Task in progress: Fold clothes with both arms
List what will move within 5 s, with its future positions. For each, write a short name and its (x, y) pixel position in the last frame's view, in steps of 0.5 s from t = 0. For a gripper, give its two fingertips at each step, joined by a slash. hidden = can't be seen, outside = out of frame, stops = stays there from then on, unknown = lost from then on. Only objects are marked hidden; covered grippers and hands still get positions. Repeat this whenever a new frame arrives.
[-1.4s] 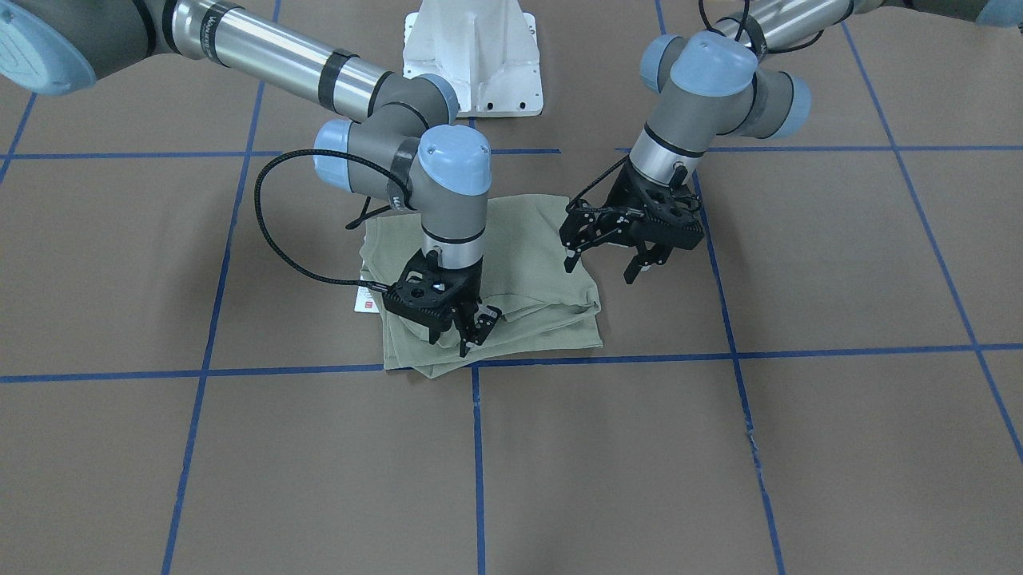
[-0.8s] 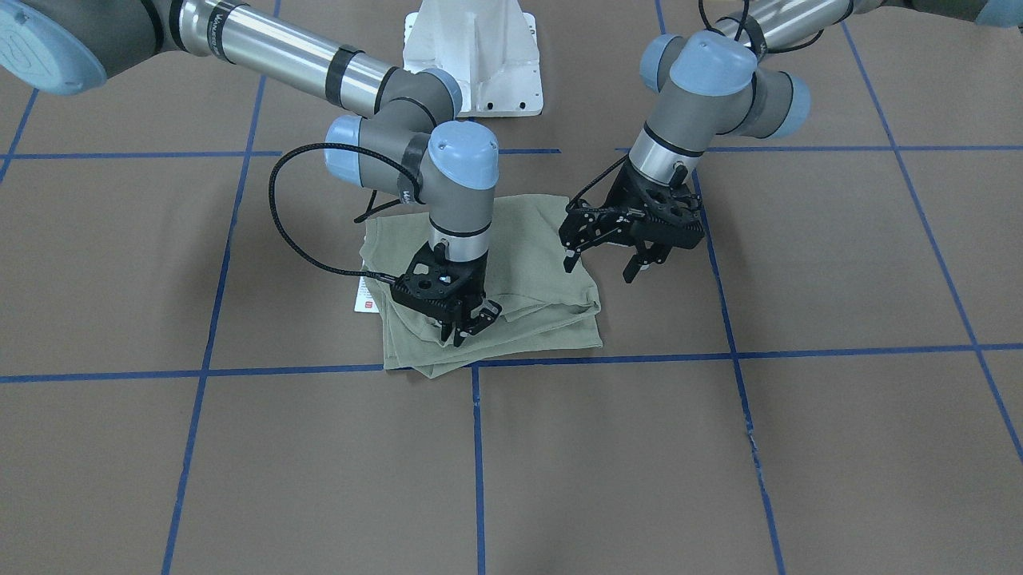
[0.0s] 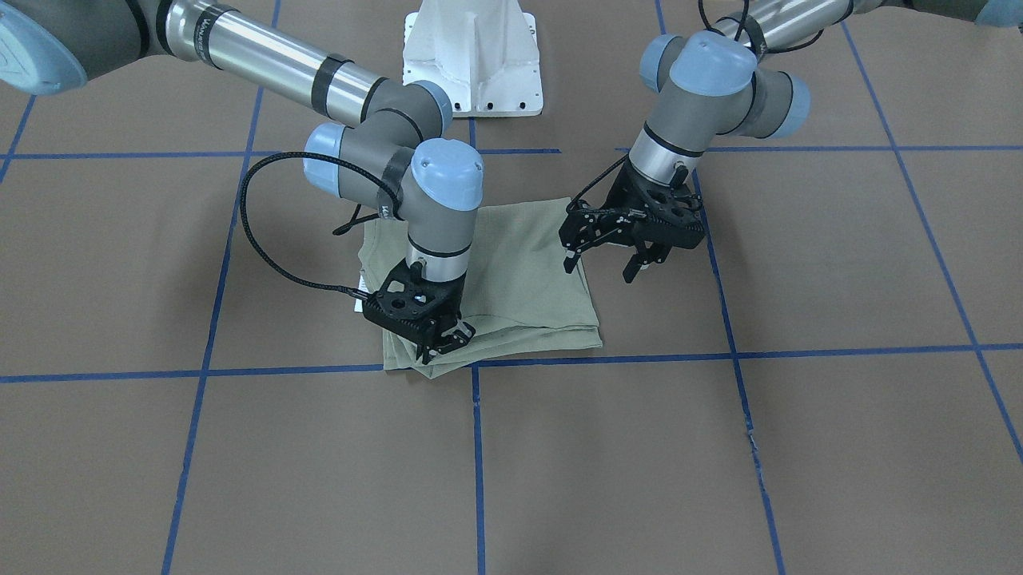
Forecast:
robot's left gripper: (624, 280)/(569, 271) (623, 282)/(569, 273) (608, 292)/(555, 287) (599, 299)/(545, 298) (626, 327)/(572, 330) (675, 363)/(618, 369) (730, 345)/(666, 339) (947, 326)/(870, 306) outside/(1012, 255) outside outside
robot's right gripper: (426, 361)/(422, 359) (439, 370)/(398, 357) (383, 362)/(316, 356) (365, 360)/(297, 357) (362, 359)/(294, 356) (361, 356)/(294, 354) (267, 367)/(194, 371) (10, 349)/outside outside outside outside

